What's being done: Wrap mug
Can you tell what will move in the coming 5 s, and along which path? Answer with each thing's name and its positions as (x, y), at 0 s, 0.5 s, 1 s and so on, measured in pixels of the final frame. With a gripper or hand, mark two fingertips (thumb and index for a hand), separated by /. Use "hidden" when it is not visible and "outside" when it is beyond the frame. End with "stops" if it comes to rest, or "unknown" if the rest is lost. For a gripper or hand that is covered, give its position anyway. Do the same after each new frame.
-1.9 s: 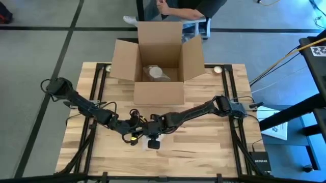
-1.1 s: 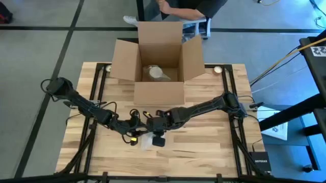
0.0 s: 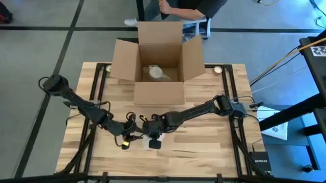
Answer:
left gripper: (145, 133)/(143, 138) (146, 132)/(144, 138) (148, 129)/(146, 134) (150, 131)/(149, 133) stops
right gripper: (148, 137)/(147, 131) (147, 136)/(146, 130) (145, 134)/(144, 128) (147, 134)/(146, 129) (144, 132)/(144, 127) (147, 134)/(146, 128) (146, 133)/(145, 127) (146, 132)/(145, 126) (146, 132)/(145, 127) (144, 132)/(144, 126) (143, 130)/(143, 125)

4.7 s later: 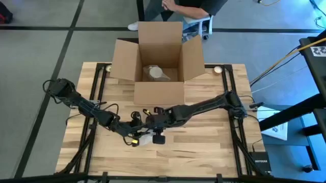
left gripper: (151, 131)/(150, 133) (151, 131)/(150, 133) (151, 131)/(150, 133) (150, 131)/(150, 133) (150, 130)/(149, 134) (147, 127)/(145, 134) (145, 129)/(143, 138) (144, 130)/(143, 141) (148, 129)/(147, 137) (148, 129)/(147, 133) (145, 129)/(145, 133)
right gripper: (143, 130)/(143, 125) (144, 130)/(143, 125) (144, 131)/(144, 126) (145, 134)/(144, 129) (150, 136)/(149, 131) stops
hand on the left: (164, 4)/(165, 8) (164, 4)/(165, 8) (164, 4)/(165, 8) (163, 3)/(165, 7) (162, 3)/(165, 7) (162, 3)/(165, 7) (161, 3)/(163, 7) (159, 3)/(161, 7) stops

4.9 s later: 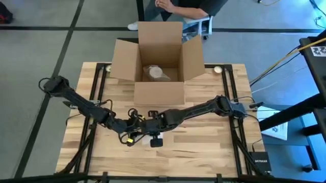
left gripper: (147, 129)/(146, 133) (139, 129)/(139, 133) (148, 129)/(146, 136) stops
hand on the left: (158, 3)/(158, 6) (158, 3)/(159, 6) (158, 2)/(159, 5) (159, 2)/(160, 6) (159, 3)/(160, 6) (160, 3)/(161, 7) (162, 3)/(163, 6) (164, 2)/(165, 6) (165, 2)/(166, 6) (164, 3)/(165, 8) (166, 5)/(165, 9)
hand on the right: (161, 0)/(157, 2) (161, 0)/(156, 2) (161, 0)/(156, 1) (162, 0)/(157, 2) (162, 0)/(157, 2) (163, 1)/(158, 3) (165, 1)/(160, 2) (167, 1)/(162, 2) (168, 1)/(163, 2) (167, 1)/(162, 2) (187, 0)/(183, 1)

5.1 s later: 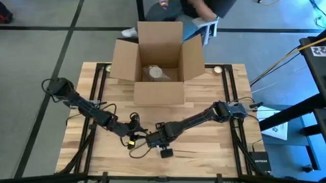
white mug: (154, 136) (149, 125) (144, 113) (153, 70) (157, 62) (157, 68) (155, 71) stops
bubble wrap sheet: (154, 136) (149, 125) (144, 113) (153, 70) (157, 62) (157, 68) (155, 72) stops
left gripper: (148, 130)/(147, 137) (145, 132)/(144, 138) (142, 133)/(141, 139) (143, 130)/(142, 135) (142, 128)/(142, 133) (142, 128)/(142, 133) (138, 124)/(138, 129) (129, 117)/(128, 120) (120, 111)/(120, 112) (122, 110)/(122, 111) (123, 109)/(122, 110)
right gripper: (152, 140)/(150, 132) (147, 130)/(146, 120) (142, 120)/(142, 108) (150, 76)/(152, 66) (153, 66)/(156, 58) (153, 72)/(156, 62) (154, 73)/(158, 63) (163, 85)/(165, 80) (180, 104)/(180, 103) (189, 105)/(189, 104) (194, 104)/(194, 103)
hand on the right: (192, 0)/(188, 1) outside outside (174, 5)/(171, 10) (182, 19)/(178, 23) (181, 22)/(178, 26) (179, 20)/(176, 24) (185, 12)/(182, 14) (195, 0)/(192, 1) outside outside

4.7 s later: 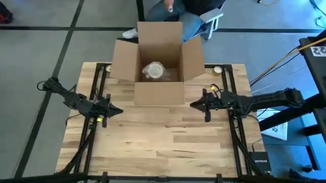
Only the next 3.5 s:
right gripper: (190, 106)/(190, 104) (197, 103)/(197, 102) (200, 104)/(200, 103) stops

